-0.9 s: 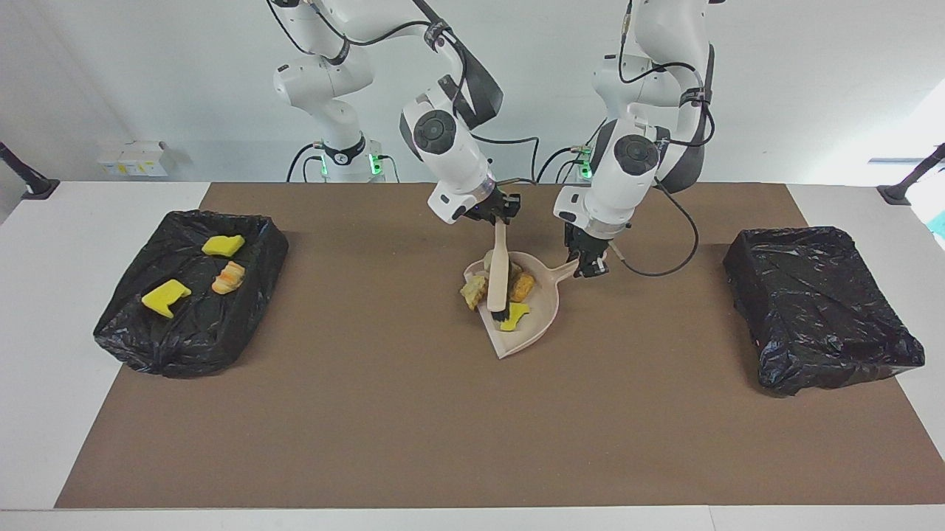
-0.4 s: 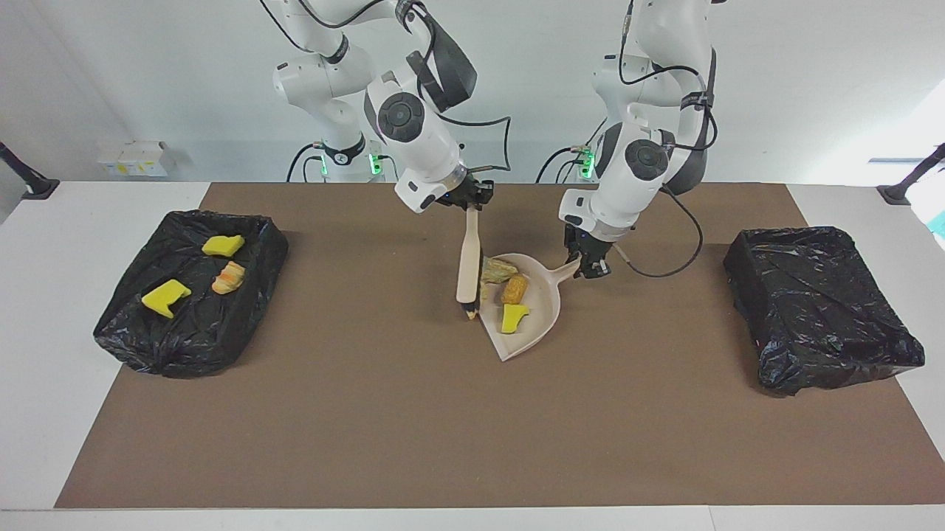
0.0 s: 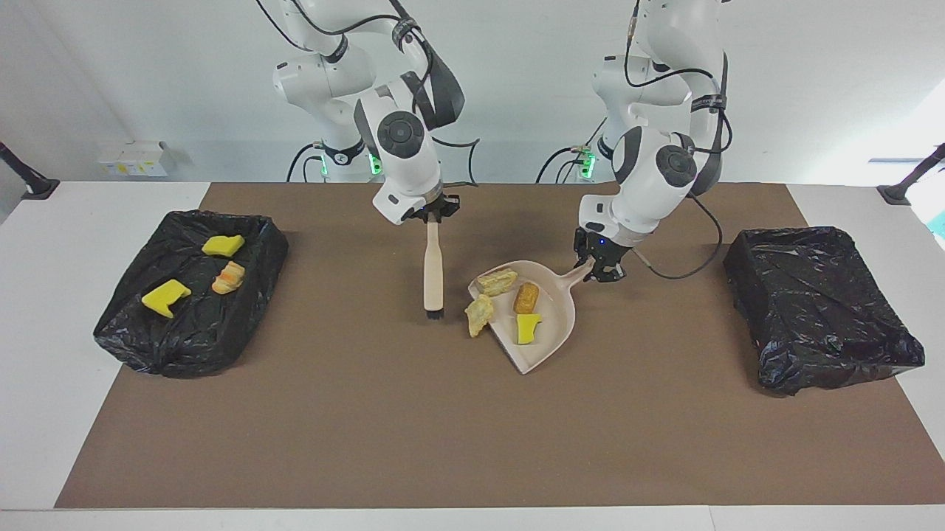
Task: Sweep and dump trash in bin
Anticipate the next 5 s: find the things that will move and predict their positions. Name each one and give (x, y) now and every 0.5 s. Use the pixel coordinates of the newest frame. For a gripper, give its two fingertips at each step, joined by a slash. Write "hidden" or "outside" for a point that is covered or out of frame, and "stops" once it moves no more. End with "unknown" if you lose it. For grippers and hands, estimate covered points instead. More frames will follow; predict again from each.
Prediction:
beige hand brush: (433, 267) (445, 272) (483, 263) (496, 250) (463, 242) (470, 233) (486, 231) stops
beige dustpan: (529, 310) (527, 310) (527, 310) (530, 314) (566, 321) (669, 306) (810, 282) (860, 259) (868, 247) (883, 242) (890, 241)
yellow sponge piece: (527, 327) (524, 326) (525, 330) (534, 342) (582, 354) (701, 340) (850, 306) (901, 283) (897, 276) (894, 270) (873, 266)
brown oval nugget: (526, 298) (523, 297) (528, 301) (537, 314) (578, 324) (681, 309) (819, 282) (866, 266) (832, 284) (815, 298) (815, 298)
pale bread wedge: (498, 282) (496, 280) (517, 279) (530, 286) (562, 295) (652, 282) (778, 261) (824, 244) (809, 250) (799, 270) (799, 271)
striped croissant piece: (478, 314) (469, 314) (492, 313) (503, 315) (541, 328) (646, 319) (792, 303) (836, 285) (808, 295) (791, 305) (791, 305)
robot's left gripper: (578, 270)/(586, 280) (576, 269)/(584, 280) (577, 269)/(585, 279) (578, 272)/(587, 282) (595, 271)/(606, 280) (691, 241)/(705, 248) (816, 209)/(832, 212) (868, 188)/(886, 190) (895, 174)/(914, 177) (934, 165)/outside outside
robot's right gripper: (428, 220)/(439, 220) (431, 229)/(441, 228) (461, 224)/(471, 221) (486, 210)/(496, 205) (438, 197)/(449, 193) (459, 191)/(469, 190) (479, 194)/(489, 193) (475, 196)/(495, 195) (452, 181)/(491, 179) (393, 176)/(437, 168) (297, 186)/(348, 177)

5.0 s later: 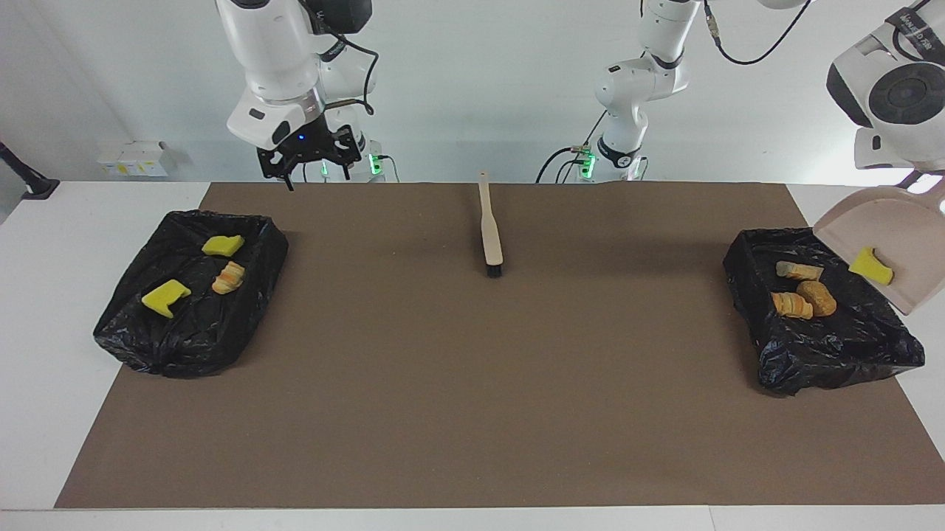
beige dustpan: (890, 240) (896, 234) (837, 255) (748, 298) (603, 326) (507, 344) (487, 348) stops
yellow sponge piece: (871, 265) (837, 273) stops
robot's left gripper: outside outside (902, 180)/(919, 190) (757, 222)/(777, 226) (595, 256)/(611, 257) (490, 282)/(504, 283) (486, 287)/(500, 288) (488, 292)/(515, 293) (558, 297)/(601, 293) (646, 256)/(693, 256) (684, 204)/(734, 204)
robot's right gripper: (292, 187)/(344, 177) (227, 193)/(283, 191) (205, 192)/(260, 193) (208, 187)/(262, 190) (219, 189)/(271, 191) stops

